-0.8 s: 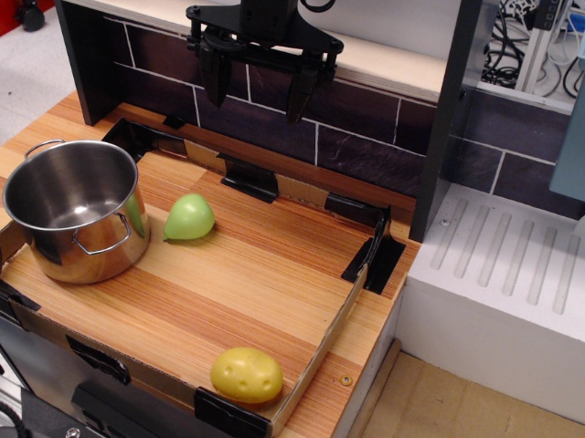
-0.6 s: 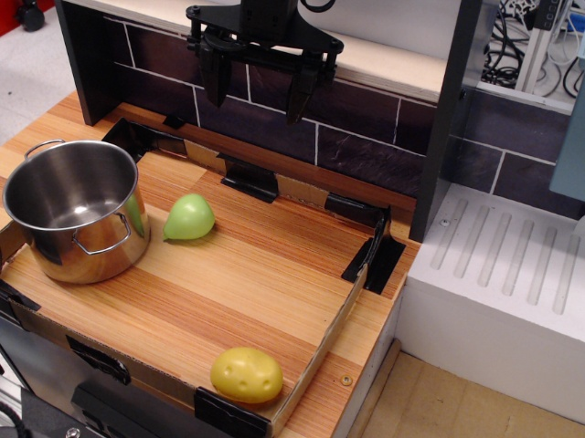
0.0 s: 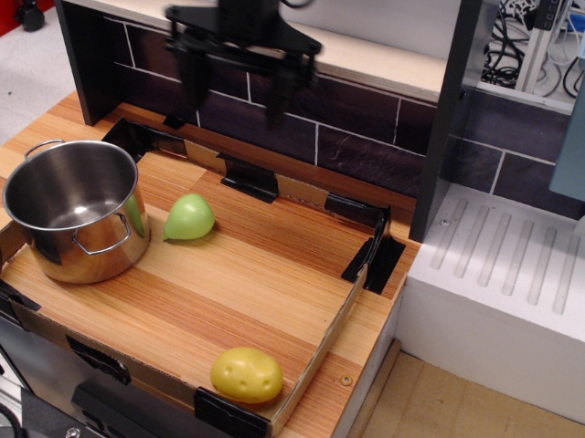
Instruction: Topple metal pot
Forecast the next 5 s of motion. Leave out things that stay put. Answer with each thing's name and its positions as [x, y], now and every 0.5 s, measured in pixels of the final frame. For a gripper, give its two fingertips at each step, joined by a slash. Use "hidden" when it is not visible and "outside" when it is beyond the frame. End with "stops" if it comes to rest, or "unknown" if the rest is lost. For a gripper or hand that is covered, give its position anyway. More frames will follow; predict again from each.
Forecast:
metal pot: [79, 212] [79, 212] [79, 212] [79, 212] [79, 212] [79, 212] [80, 212] [80, 208] [53, 193] [45, 192] [54, 202]
black gripper: [196, 109]/[272, 126] [80, 82]/[155, 102] [19, 82]/[72, 102] [0, 137]/[39, 157] [0, 175]/[36, 196] [2, 180]/[34, 198] [9, 193]/[21, 196] [11, 183]/[22, 186] [4, 148]/[10, 151] [8, 138]/[14, 142] [20, 149]/[29, 155]

